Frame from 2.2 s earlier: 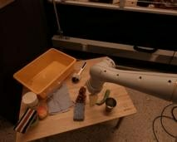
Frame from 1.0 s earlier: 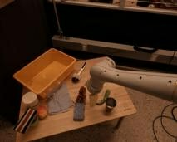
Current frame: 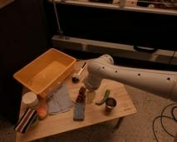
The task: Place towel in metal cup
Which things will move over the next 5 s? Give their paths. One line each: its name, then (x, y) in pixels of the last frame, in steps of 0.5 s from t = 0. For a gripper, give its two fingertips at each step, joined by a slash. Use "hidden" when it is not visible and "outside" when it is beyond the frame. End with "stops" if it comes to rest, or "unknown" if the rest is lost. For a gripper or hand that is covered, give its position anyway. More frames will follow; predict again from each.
robot's right gripper: (87, 101)/(82, 83) (73, 96)/(69, 78) (67, 100)/(63, 82) (65, 101)/(62, 84) (63, 102)/(59, 86) (62, 104)/(58, 88) (61, 106)/(57, 90) (61, 107)/(57, 91) (61, 107)/(58, 95) (60, 102)/(59, 99) (60, 101)/(60, 100)

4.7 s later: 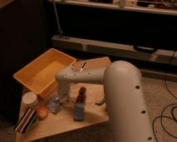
gray-blue towel: (57, 103) (60, 103) (68, 94) (77, 83) (93, 85) (109, 87) (107, 93) (105, 97) (104, 98) (102, 102) (106, 104)
robot's right gripper: (60, 101)/(60, 100) (63, 99)/(63, 98) (71, 89)/(71, 88) (83, 76)/(83, 75) (104, 71)/(104, 70) (120, 80)/(119, 79) (113, 90)/(113, 89) (112, 91)/(112, 90) (111, 92)/(111, 90) (109, 97)/(109, 96) (115, 100)/(115, 99)

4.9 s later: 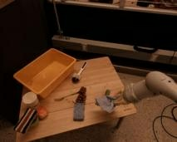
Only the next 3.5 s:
gray-blue towel: (106, 103) (105, 105) (105, 106) (104, 107) (104, 107) (103, 107) (103, 107) (103, 109)
robot's right gripper: (113, 99)/(113, 98) (114, 102)/(114, 100) (111, 103)/(111, 101) (110, 103)/(110, 102) (109, 104)/(109, 103) (109, 107)/(109, 100) (111, 112)/(109, 95) (111, 113)/(108, 94)

